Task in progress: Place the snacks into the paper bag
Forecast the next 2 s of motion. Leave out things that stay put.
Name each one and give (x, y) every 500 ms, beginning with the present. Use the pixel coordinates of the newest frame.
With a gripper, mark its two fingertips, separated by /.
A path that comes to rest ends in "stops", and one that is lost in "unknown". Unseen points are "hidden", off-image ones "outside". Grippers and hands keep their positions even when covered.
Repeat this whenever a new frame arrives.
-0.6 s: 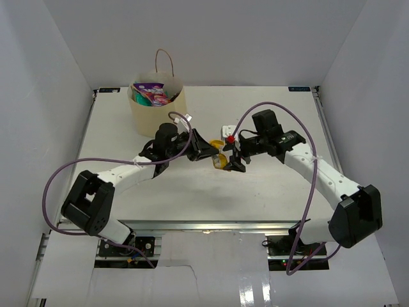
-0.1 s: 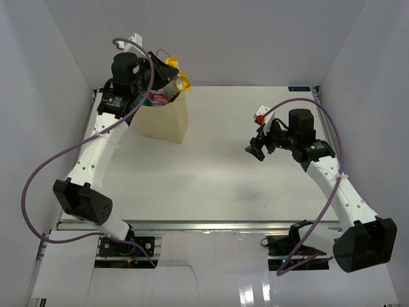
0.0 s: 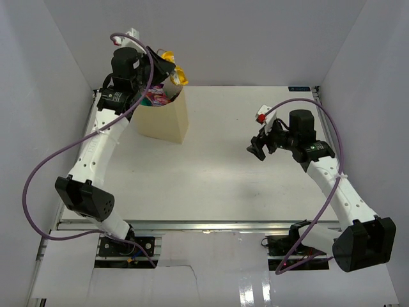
yellow snack packet: (174, 68) (171, 81) (167, 91) stops
robot's left gripper: (170, 67)/(174, 65) (162, 79)/(165, 77) (158, 74)/(177, 69) (170, 135)/(184, 142) (168, 146)/(182, 151)
robot's right gripper: (247, 148)/(259, 131) (252, 145)/(266, 131) (262, 139)/(280, 129) (274, 133)/(296, 128) (277, 138)/(299, 133)

